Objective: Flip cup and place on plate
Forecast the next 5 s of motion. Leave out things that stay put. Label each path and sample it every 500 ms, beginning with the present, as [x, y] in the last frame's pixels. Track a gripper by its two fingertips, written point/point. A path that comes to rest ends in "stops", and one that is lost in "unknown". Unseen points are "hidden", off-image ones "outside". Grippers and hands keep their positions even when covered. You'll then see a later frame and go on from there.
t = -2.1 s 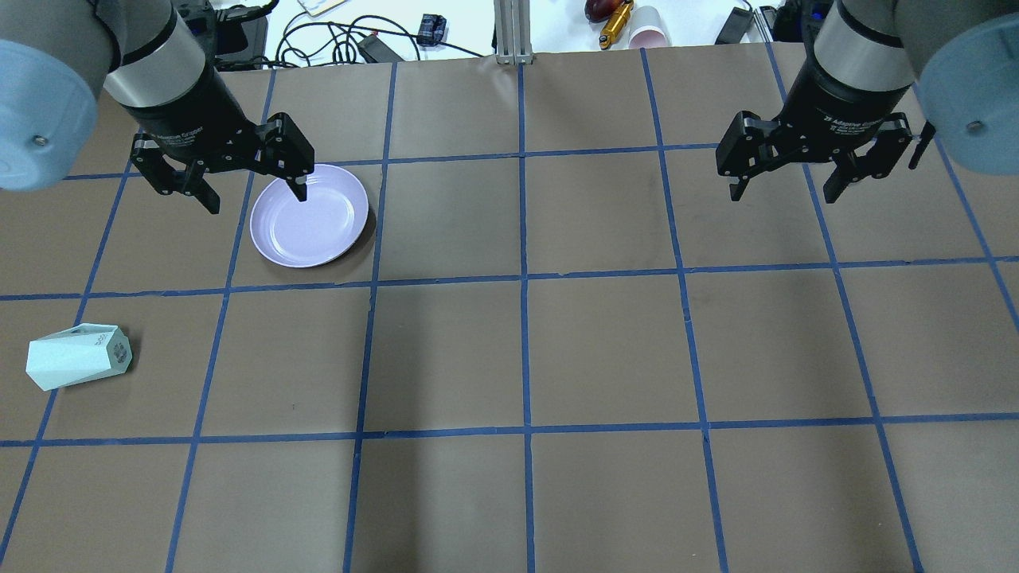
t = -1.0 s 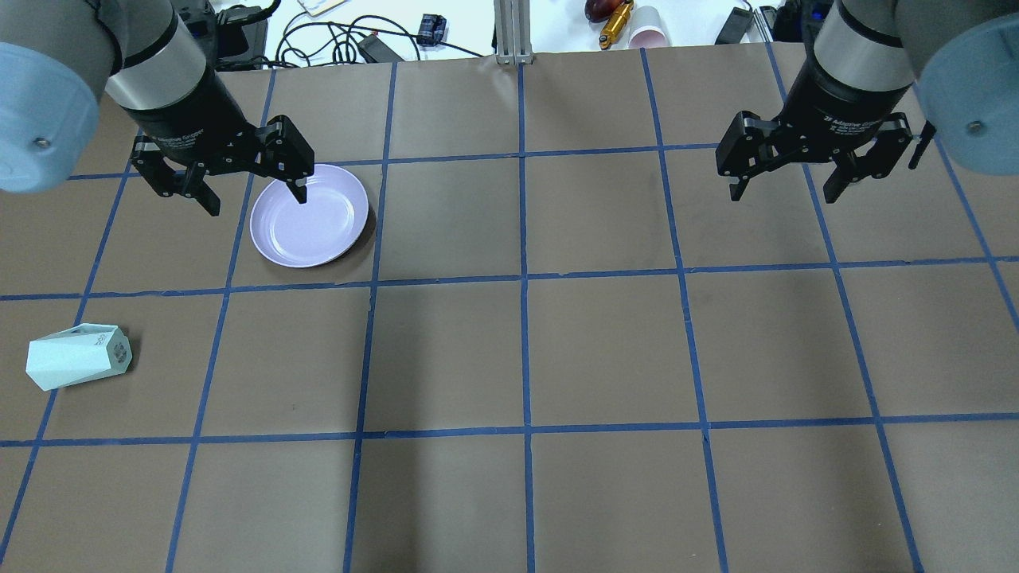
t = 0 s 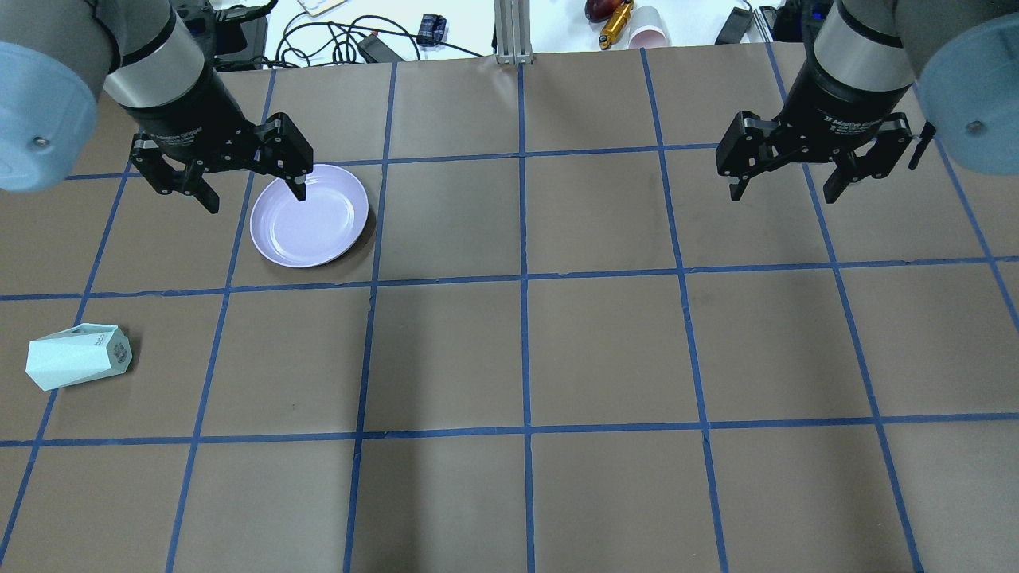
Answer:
left gripper: [215, 210]/[303, 199] [178, 206]/[264, 196] [66, 227]/[151, 204] outside outside outside [16, 336]/[53, 323] [35, 336]/[68, 323] [45, 336]/[77, 328] [50, 336]/[82, 334] [54, 334]/[84, 336]

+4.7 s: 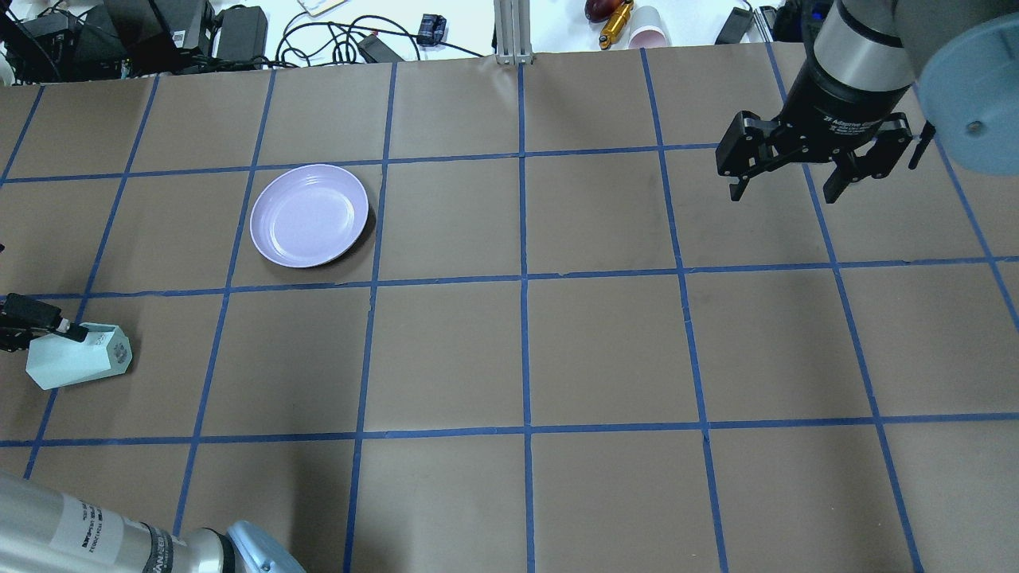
mint green faceted cup: [78, 357] [77, 351] [65, 338] [47, 322] [36, 253] [129, 183] [207, 173] [274, 183] [291, 197] [295, 204] [296, 205]
left gripper: [53, 336]/[84, 336] [55, 334]/[83, 336] [46, 320]/[71, 323] [29, 299]/[52, 302] [25, 228]/[46, 234] [131, 161]/[150, 167] [213, 155]/[231, 160] [280, 168]/[298, 173] [297, 182]/[315, 188] [292, 190]/[322, 197] [272, 181]/[331, 181]

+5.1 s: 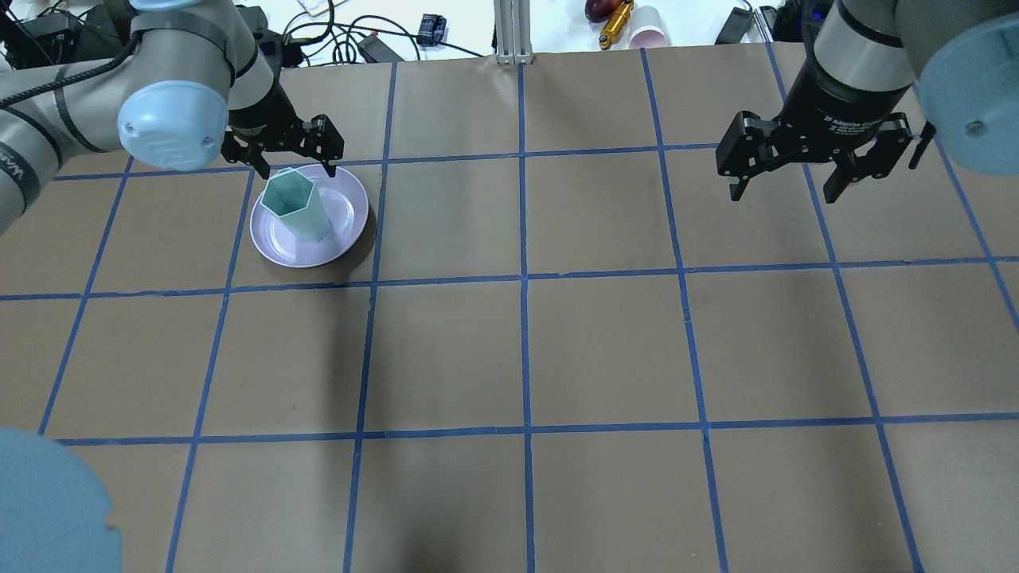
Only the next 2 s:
left gripper: [266, 177]/[333, 174] [237, 171]/[311, 165] [220, 175]/[301, 166] stops

